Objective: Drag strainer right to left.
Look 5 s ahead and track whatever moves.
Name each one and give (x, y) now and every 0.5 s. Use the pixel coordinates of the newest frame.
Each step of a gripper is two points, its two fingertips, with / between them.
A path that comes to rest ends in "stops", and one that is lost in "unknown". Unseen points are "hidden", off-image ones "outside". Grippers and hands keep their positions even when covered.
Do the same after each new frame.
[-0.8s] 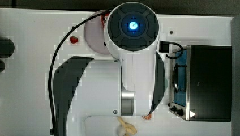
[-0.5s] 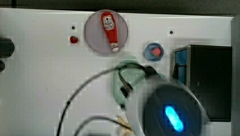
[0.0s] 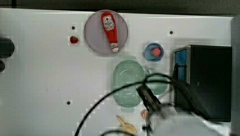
green oval strainer: (129, 84) (129, 84) (129, 84) (128, 83) (125, 82) (117, 82) (103, 82) (92, 82) (81, 78) (69, 76) (56, 76)
gripper: (161, 118)/(143, 92) (135, 96)/(125, 79) (130, 91)/(125, 75) (128, 86)/(126, 70) (119, 94)/(118, 80) (109, 89)/(107, 74) (91, 92)/(90, 76) (82, 90)/(82, 75) (73, 88)/(73, 73) (58, 84)/(58, 69) (44, 83)/(45, 68)

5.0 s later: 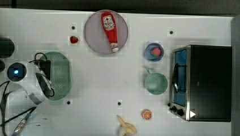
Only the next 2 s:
green oval strainer: (55, 76) (49, 79) (44, 81) stops
gripper: (44, 84)/(44, 68) (38, 92)/(38, 77) (42, 90)/(38, 73) (76, 70)/(62, 45) (173, 86)/(161, 58)

